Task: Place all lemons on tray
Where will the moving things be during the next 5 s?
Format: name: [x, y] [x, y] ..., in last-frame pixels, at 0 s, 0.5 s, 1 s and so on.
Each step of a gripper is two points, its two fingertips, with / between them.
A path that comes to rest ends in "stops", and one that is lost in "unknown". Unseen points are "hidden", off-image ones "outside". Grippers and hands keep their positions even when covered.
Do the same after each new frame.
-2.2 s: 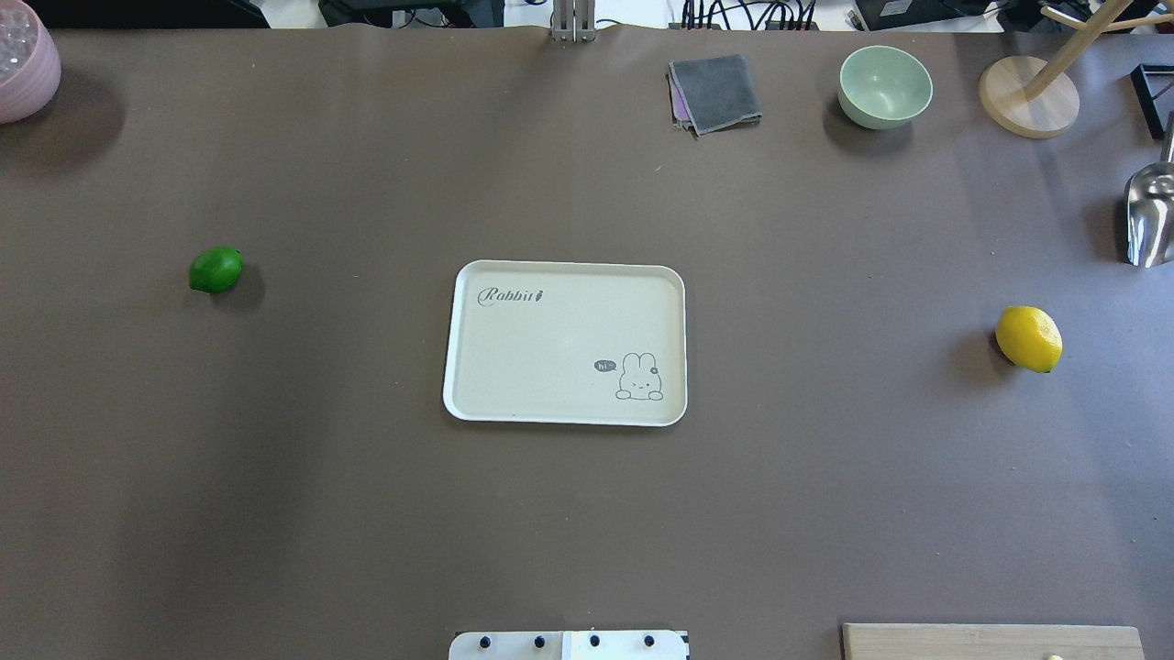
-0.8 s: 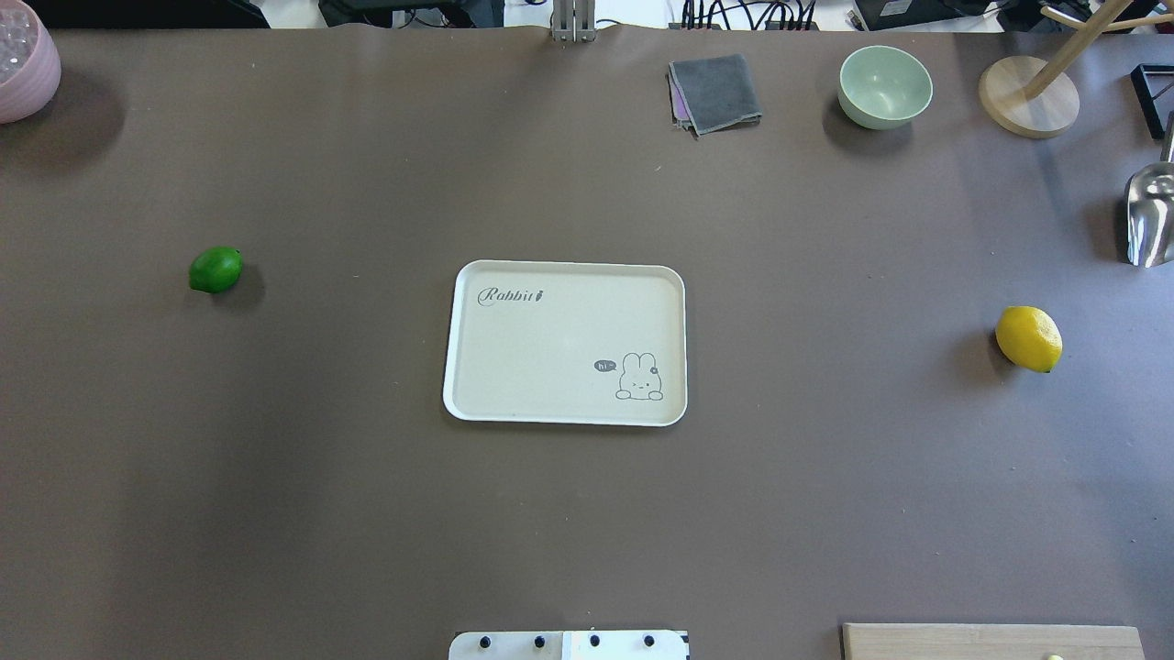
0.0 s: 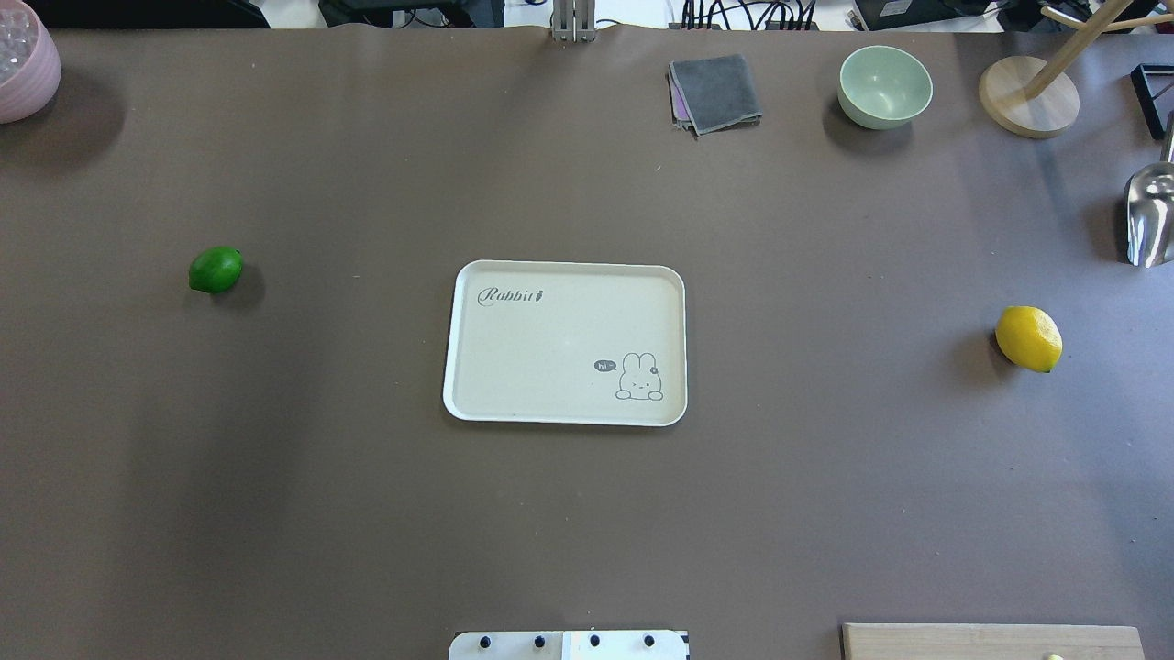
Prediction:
green lime: [216, 269] [216, 269] [216, 269] [216, 269] [216, 269] [216, 269] [221, 269] [270, 246] [400, 259] [495, 282] [516, 283]
robot's left gripper: outside outside [10, 171]/[60, 197] [140, 199]/[189, 221] [180, 227]/[230, 249] [192, 247]/[240, 270] [214, 261]/[247, 278] [259, 239]/[286, 249] [397, 245]/[427, 246] [492, 280]/[523, 277] [459, 252]/[516, 247]
robot's right gripper: outside outside [1052, 222]/[1123, 208] [1016, 234]/[1087, 220] stops

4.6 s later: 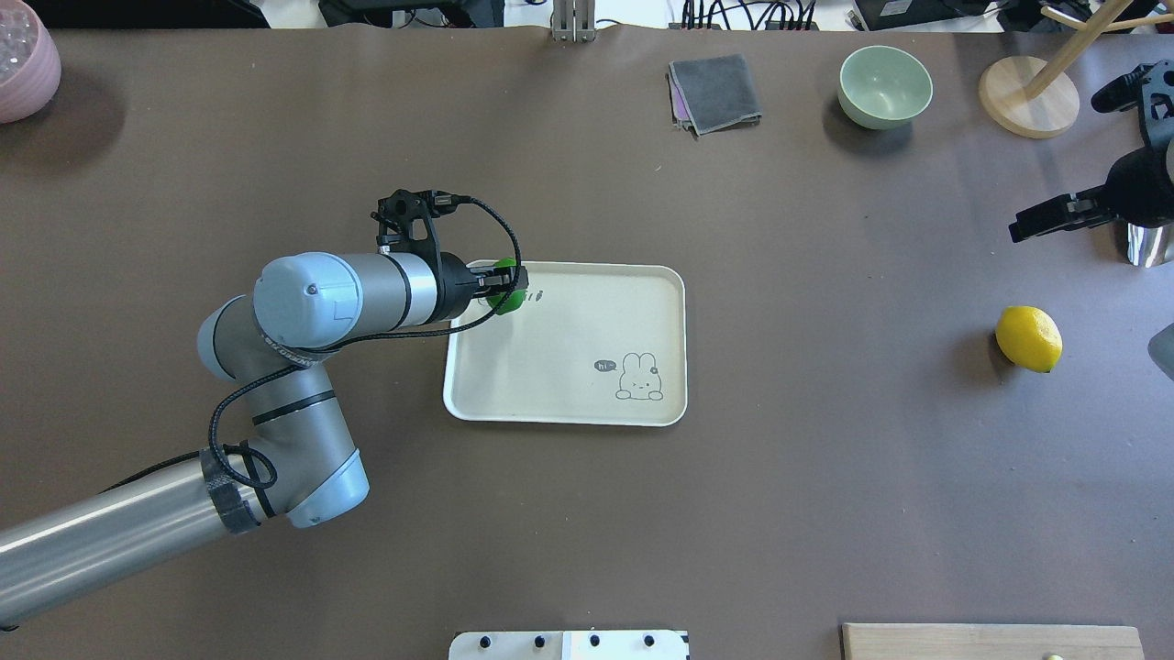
yellow lemon: [1029, 339] [1029, 339] [1029, 339] [1029, 339] [1029, 339] [1033, 337] [982, 311] [830, 301] [652, 319] [634, 310] [624, 304]
robot's left gripper: [494, 279]/[527, 276] [438, 242]/[495, 238] [290, 240]/[344, 249] [267, 245]/[321, 257] [267, 245]/[321, 257] [268, 244]/[321, 256] [268, 244]/[322, 256] [270, 244]/[323, 255] [272, 243]/[325, 254] [274, 242]/[328, 254] [267, 236]/[321, 247]
robot's right gripper: [1015, 234]/[1085, 219] [1020, 238]/[1089, 223] [1087, 312]/[1153, 293] [1043, 324]/[1103, 301] [1007, 334]/[1063, 309] [1002, 347]/[1055, 324] [974, 331]/[1013, 314] [802, 294]/[848, 293] [629, 309]/[677, 319] [596, 293]/[658, 303] [667, 220]/[746, 225]

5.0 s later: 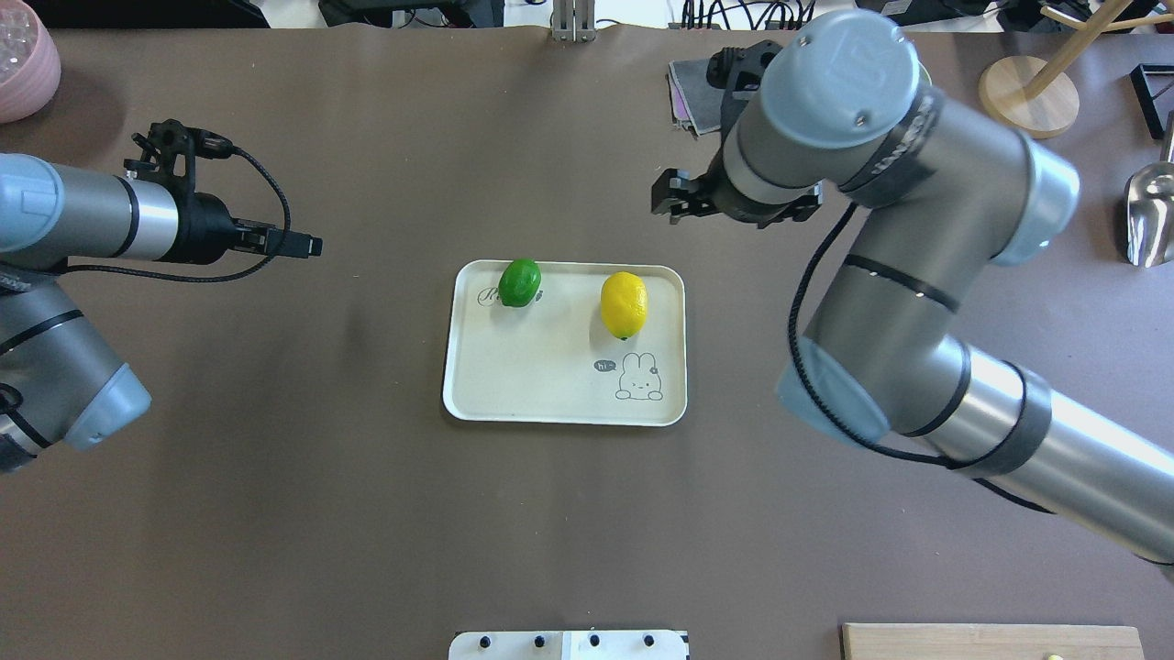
robot's left gripper: [265, 235]/[319, 246] [93, 168]/[145, 183] outside outside outside outside stops
robot's right gripper: [674, 219]/[753, 222] [942, 196]/[1026, 173] [1172, 247]/outside outside outside outside outside outside outside outside outside

